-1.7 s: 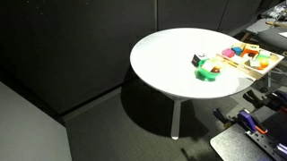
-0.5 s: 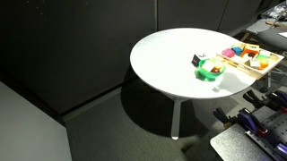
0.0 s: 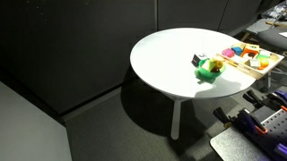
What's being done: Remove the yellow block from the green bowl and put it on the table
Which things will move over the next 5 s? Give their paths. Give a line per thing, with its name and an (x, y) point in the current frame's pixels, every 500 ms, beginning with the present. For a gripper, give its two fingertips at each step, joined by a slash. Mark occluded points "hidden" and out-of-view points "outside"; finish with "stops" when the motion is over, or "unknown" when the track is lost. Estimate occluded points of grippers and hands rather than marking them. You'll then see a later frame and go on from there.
gripper: outside outside (248, 4)/(234, 8) (237, 14)/(223, 18) (234, 20)/(220, 24) (233, 22)/(220, 25) (228, 33)/(216, 37) (224, 44)/(214, 48) (223, 51)/(215, 57) (221, 57)/(214, 62) (215, 60)/(211, 66)

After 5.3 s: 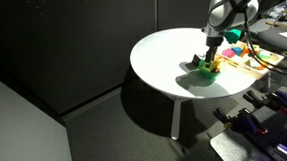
yellow-green block: (208, 66) (208, 66) (207, 65) (208, 64) (208, 63) (204, 64) (198, 66) (193, 67) (192, 68) (192, 69) (192, 71)
gripper: (212, 61)/(208, 67) (209, 63)/(207, 67) (208, 62)/(207, 64) (209, 60)/(209, 61) (210, 59)/(209, 59) (205, 60)/(205, 61) (200, 62)/(200, 62) (194, 63)/(193, 63) (192, 64)/(191, 64) (192, 65)/(192, 66) (194, 64)/(189, 67)

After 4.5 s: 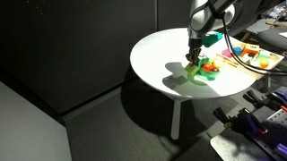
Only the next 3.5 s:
gripper: (192, 65)/(192, 66) (194, 63)/(189, 67) (195, 58)/(187, 63) (197, 50)/(188, 55) (206, 43)/(196, 48) (222, 38)/(211, 44) (239, 34)/(226, 40) (251, 30)/(237, 37)

